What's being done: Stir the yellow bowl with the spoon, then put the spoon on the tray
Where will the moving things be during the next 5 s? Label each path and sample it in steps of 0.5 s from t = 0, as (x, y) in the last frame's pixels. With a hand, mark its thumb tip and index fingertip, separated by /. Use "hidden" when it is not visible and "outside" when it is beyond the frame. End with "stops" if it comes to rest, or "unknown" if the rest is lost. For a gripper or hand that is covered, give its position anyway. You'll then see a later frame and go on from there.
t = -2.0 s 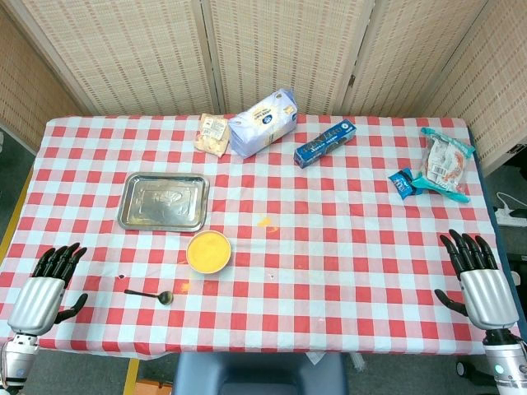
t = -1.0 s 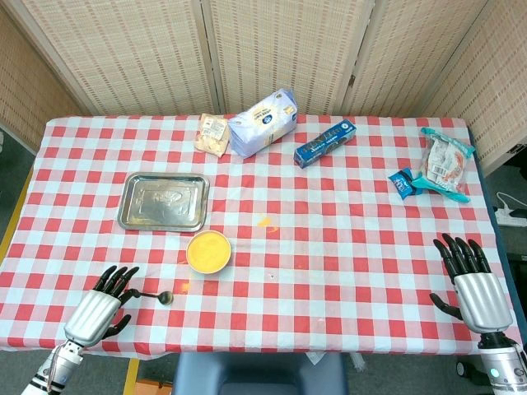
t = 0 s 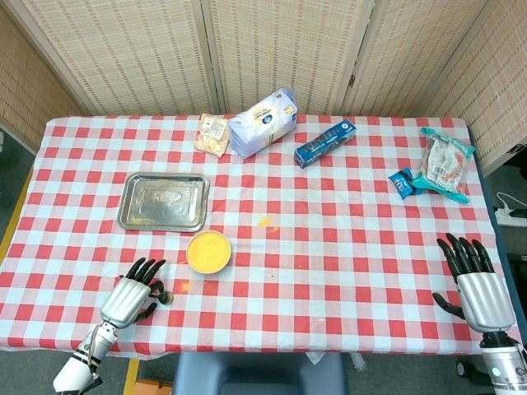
dark metal spoon: (151, 295) (151, 295) (151, 295) (151, 295) (149, 293) (145, 282) (158, 266) (193, 258) (205, 255) (199, 252) (196, 251)
left robot hand: (156, 304)/(161, 290) (156, 301)/(160, 291) (154, 298)/(156, 291) (154, 297)/(156, 291) (152, 295)/(154, 290) (147, 285)/(148, 279) (160, 269)/(161, 262) (196, 261)/(198, 254) (207, 257)/(210, 250) (201, 255)/(205, 247) (194, 253)/(201, 239)

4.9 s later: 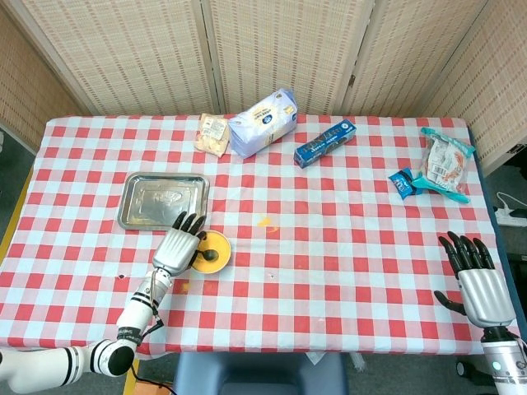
left robot hand: (197, 253)/(203, 239) (184, 253)/(190, 239) (164, 253)/(171, 233) (174, 253)/(179, 238) (175, 249)/(178, 239) (175, 247)/(177, 240) stops
right robot hand: (435, 291)/(439, 237) (432, 294)/(436, 239) (428, 298)/(430, 244) (429, 299)/(430, 244) (428, 300)/(429, 245) (428, 300)/(429, 245) (428, 301)/(428, 246) (427, 301)/(427, 246) (426, 303)/(426, 248) stops

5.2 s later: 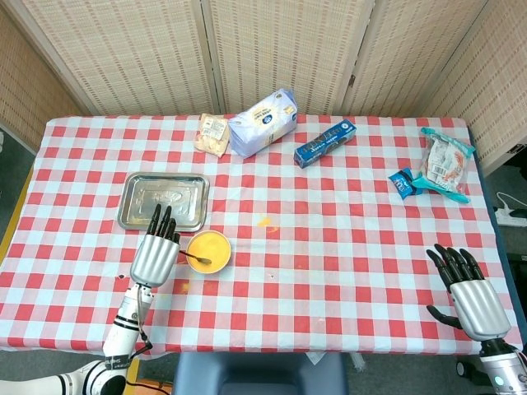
dark metal spoon: (189, 255) (194, 250) (196, 245) (197, 256) (197, 254) (197, 247) (197, 242) (201, 238) (201, 244) (196, 251) (197, 242)
left robot hand: (174, 250)/(176, 244) (180, 245)/(184, 239) (180, 240)/(184, 233) (183, 251)/(186, 244) (184, 250)/(187, 242) (183, 241)/(185, 235) (181, 236)/(184, 230) (187, 233)/(189, 226) (187, 240)/(191, 233) (182, 246)/(185, 239) (183, 237)/(186, 230)

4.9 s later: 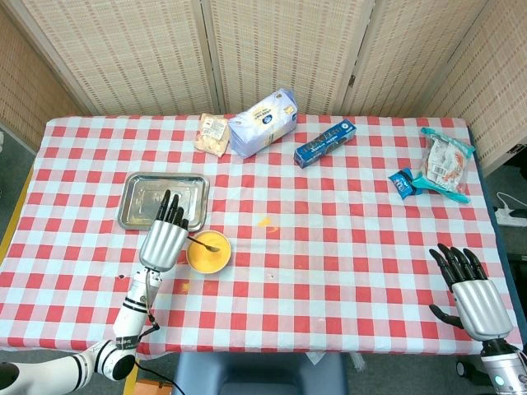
dark metal spoon: (197, 242) (200, 243) (194, 250) (188, 255) (189, 255) (191, 250) (193, 244) (190, 248) (186, 247) (180, 237) (176, 215)
left robot hand: (183, 236)/(185, 230) (186, 238)/(188, 232) (180, 245)/(182, 238) (173, 248)/(176, 241) (175, 249)/(177, 242) (179, 243)/(181, 235) (179, 236)/(181, 230) (177, 240)/(180, 234) (173, 239)/(176, 233) (167, 231)/(170, 224) (160, 210)/(164, 200)

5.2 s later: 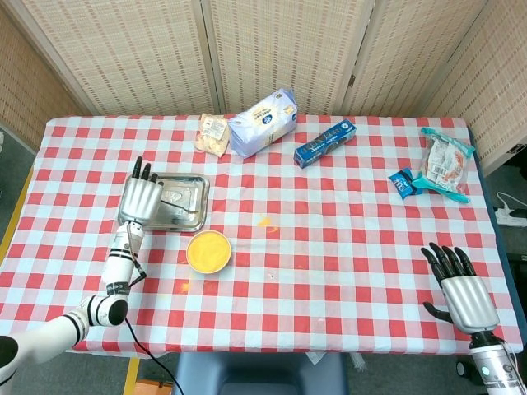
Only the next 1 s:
left robot hand: (157, 202)/(161, 190) (156, 197)/(165, 160) (157, 215)/(164, 179)

